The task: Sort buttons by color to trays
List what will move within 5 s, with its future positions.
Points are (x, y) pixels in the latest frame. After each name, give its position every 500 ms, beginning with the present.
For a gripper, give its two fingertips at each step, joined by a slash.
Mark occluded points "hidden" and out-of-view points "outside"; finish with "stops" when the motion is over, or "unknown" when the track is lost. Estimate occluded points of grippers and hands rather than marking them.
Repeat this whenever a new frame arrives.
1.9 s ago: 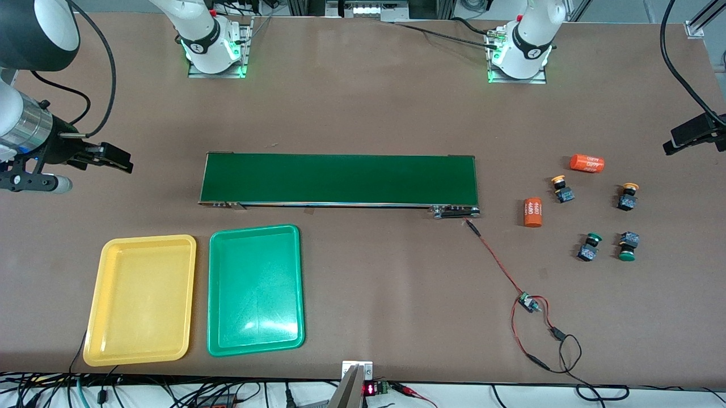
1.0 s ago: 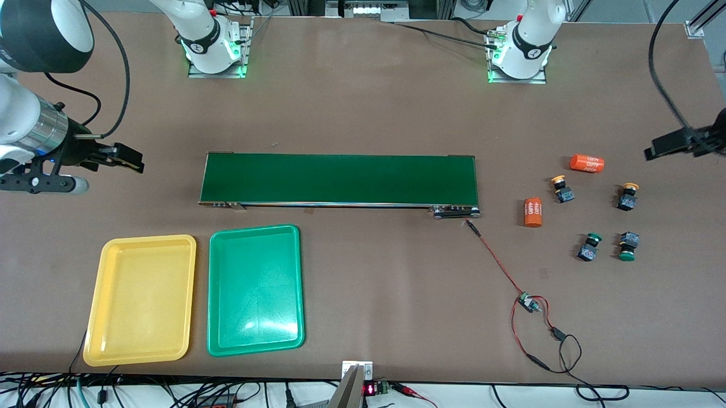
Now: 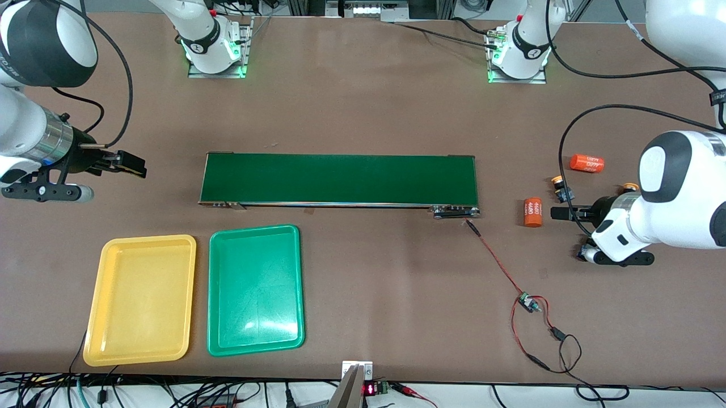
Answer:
orange cylinder: (533, 212) (533, 212) (533, 212) (533, 212) (533, 212) (533, 212) (534, 214) (516, 211) (508, 205) (507, 202) (499, 192)
robot's left gripper: (553, 212)/(587, 213) (536, 223)/(567, 222) (524, 219)/(553, 219) (519, 209)/(547, 211) (518, 210)/(546, 215) (521, 211)/(540, 214) (527, 213)/(541, 216) (507, 206)/(522, 215) (507, 192)/(515, 207) (508, 190)/(514, 207) (500, 182)/(502, 199)
robot's right gripper: (102, 172)/(142, 174) (101, 165)/(142, 167) (87, 135)/(130, 137) (87, 129)/(130, 131) (86, 129)/(130, 131) (84, 131)/(127, 133) (81, 131)/(124, 134) (62, 131)/(104, 136) (64, 131)/(107, 137) (71, 135)/(113, 140) (71, 135)/(113, 140)

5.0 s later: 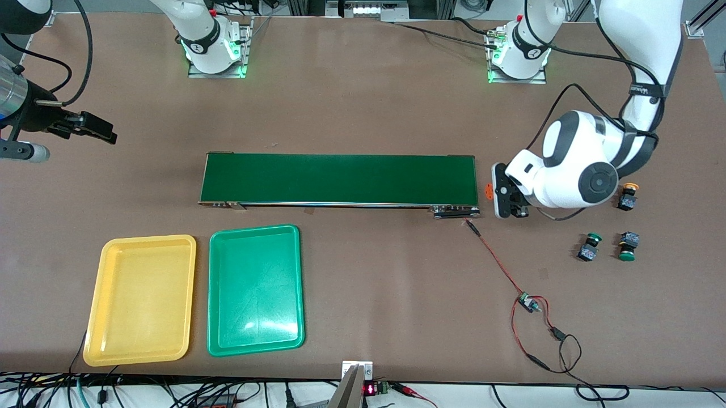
orange cylinder: (499, 192) (484, 173) (469, 176) (454, 178) (444, 178) (436, 178) (429, 177) (422, 177) (415, 177) (409, 177) (402, 177)
robot's left gripper: (500, 181)/(502, 198) (478, 166)/(478, 183) (466, 171)/(466, 186) (453, 170)/(452, 186) (453, 161)/(451, 191) (522, 181)/(533, 213) (569, 190)/(592, 217) (567, 187)/(598, 194) (562, 194)/(591, 191) (553, 192)/(580, 188) (552, 191)/(575, 188)
robot's right gripper: (71, 135)/(113, 140) (71, 135)/(113, 140) (72, 136)/(113, 141) (72, 137)/(114, 142) (78, 140)/(119, 145) (77, 143)/(119, 147) (71, 143)/(114, 148) (70, 144)/(113, 148) (66, 144)/(109, 149) (60, 144)/(103, 150) (55, 144)/(97, 151)

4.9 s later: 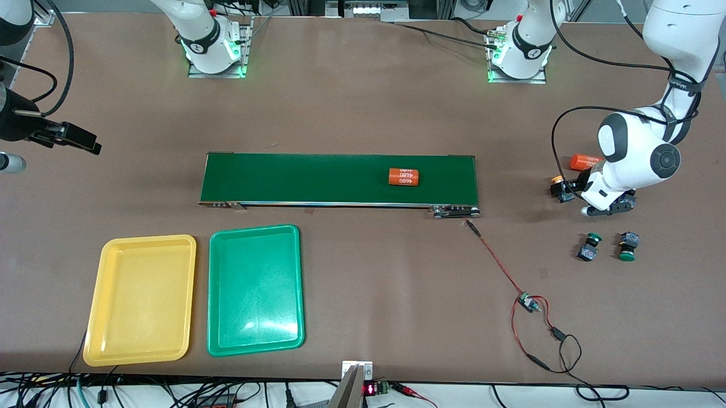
orange cylinder: (404, 177) (397, 177) (390, 177) (384, 177) (377, 177) (370, 177) (363, 176) (357, 176) (350, 176) (342, 176) (334, 176)
yellow-capped push button: (561, 188) (566, 191) (571, 193) (530, 185) (490, 181) (461, 181) (455, 181) (449, 180) (445, 181) (441, 181) (433, 181)
robot's left gripper: (552, 191)/(576, 188) (554, 192)/(569, 190) (564, 199)/(577, 197) (523, 184)/(537, 187) (474, 173)/(487, 178) (456, 185)/(469, 190) (448, 183)/(461, 188) (446, 181)/(459, 186) (444, 183)/(473, 194) (514, 206)/(545, 208) (556, 229)/(586, 227)
robot's right gripper: (55, 144)/(97, 151) (55, 144)/(97, 151) (58, 146)/(100, 152) (62, 151)/(105, 157) (65, 152)/(107, 158) (75, 156)/(116, 161) (87, 158)/(129, 160) (85, 161)/(128, 159) (88, 161)/(130, 158) (95, 165)/(137, 161) (109, 171)/(149, 167)

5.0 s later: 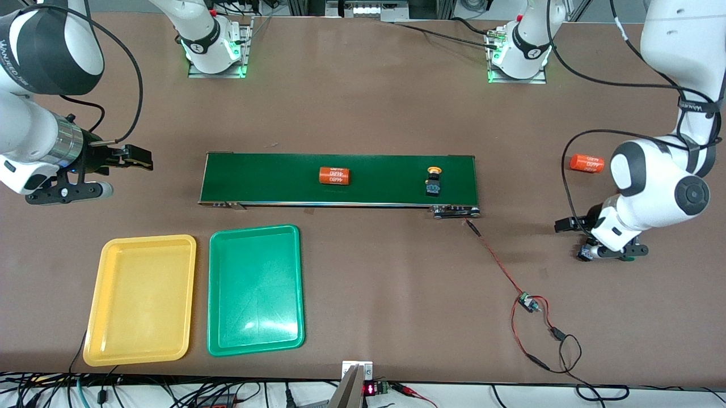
orange cylinder: (334, 176) (326, 176) (318, 176) (311, 176) (304, 176) (297, 176) (290, 175) (282, 175) (275, 175) (268, 175) (260, 175)
yellow-capped push button: (433, 181) (426, 181) (418, 181) (411, 181) (404, 181) (396, 180) (388, 180) (381, 180) (374, 180) (367, 180) (360, 180)
green-capped push button: (590, 247) (590, 247) (589, 247) (587, 246) (583, 243) (556, 217) (508, 189) (465, 175) (448, 180) (444, 184) (443, 185)
robot's left gripper: (557, 229)/(586, 227) (582, 239)/(612, 243) (577, 244)/(607, 253) (574, 246)/(603, 254) (573, 245)/(587, 250) (547, 219)/(562, 224) (501, 189)/(516, 194) (464, 179)/(479, 182) (443, 182)/(457, 184) (441, 187)/(456, 189) (439, 195)/(469, 199)
robot's right gripper: (109, 171)/(149, 167) (109, 171)/(149, 167) (109, 171)/(150, 167) (108, 171)/(149, 167) (108, 171)/(149, 166) (108, 150)/(148, 145) (132, 133)/(169, 129) (174, 132)/(209, 130) (208, 140)/(242, 140) (232, 151)/(266, 153) (254, 163)/(287, 165)

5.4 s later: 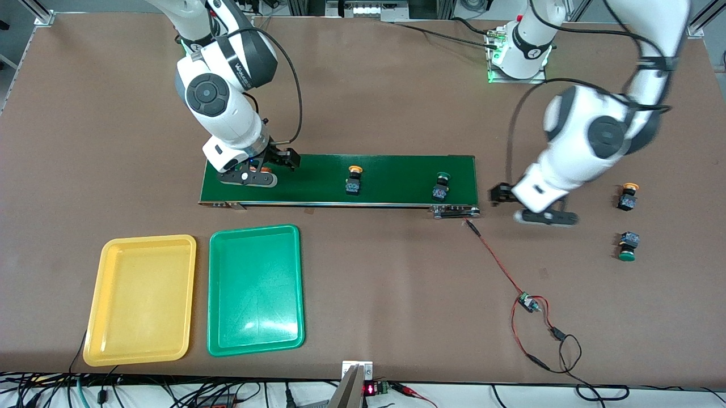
orange cylinder: (255, 175) (247, 175) (239, 175) (233, 175) (226, 174) (219, 174) (212, 173) (204, 174) (195, 174) (188, 173) (181, 171)
yellow-capped push button: (354, 180) (346, 179) (339, 179) (332, 179) (325, 179) (318, 179) (311, 179) (304, 179) (288, 182) (231, 191) (174, 201)
green-capped push button: (441, 186) (434, 186) (426, 186) (419, 186) (412, 186) (405, 186) (398, 186) (391, 186) (383, 186) (376, 186) (369, 186)
robot's left gripper: (492, 203)/(525, 206) (555, 186)/(584, 200) (583, 169)/(603, 193) (595, 150)/(604, 179) (603, 157)/(604, 186) (600, 151)/(600, 179) (595, 147)/(595, 175) (593, 148)/(593, 175) (590, 149)/(590, 174) (587, 158)/(585, 172) (587, 160)/(588, 175)
robot's right gripper: (258, 166)/(291, 169) (277, 172)/(310, 173) (286, 177)/(318, 178) (289, 181)/(321, 182) (286, 184)/(317, 185) (280, 184)/(311, 186) (283, 182)/(313, 184) (281, 184)/(312, 185) (288, 187)/(303, 188) (264, 192)/(278, 193) (186, 212)/(202, 213)

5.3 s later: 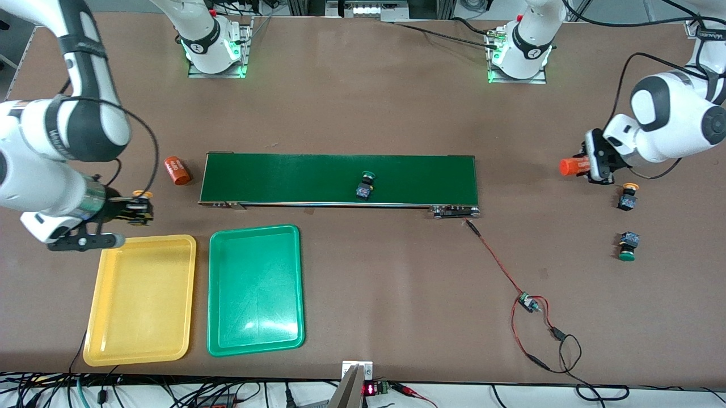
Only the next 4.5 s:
yellow-capped push button: (140, 206) (129, 226) (123, 243) (128, 256) stops
green-capped push button: (365, 186) (358, 186) (351, 186) (343, 185) (336, 185) (328, 185) (321, 185) (314, 185) (306, 185) (299, 185)
orange cylinder: (576, 167) (526, 165) (480, 167) (454, 183) (447, 184) (440, 184) (434, 182) (426, 182) (418, 182) (411, 182)
robot's left gripper: (574, 159)/(578, 175) (528, 160)/(529, 177) (485, 158)/(482, 174) (456, 177)/(453, 192) (449, 177)/(448, 192) (462, 170)/(462, 201) (550, 184)/(564, 217) (603, 191)/(629, 215) (632, 210)/(662, 222) (636, 228)/(665, 234)
robot's right gripper: (131, 218)/(147, 217) (130, 237)/(145, 236) (112, 252)/(127, 250) (121, 267)/(134, 263) (116, 267)/(137, 262) (117, 256)/(148, 251) (120, 216)/(155, 214) (169, 186)/(204, 194) (211, 183)/(243, 196) (238, 189)/(269, 201)

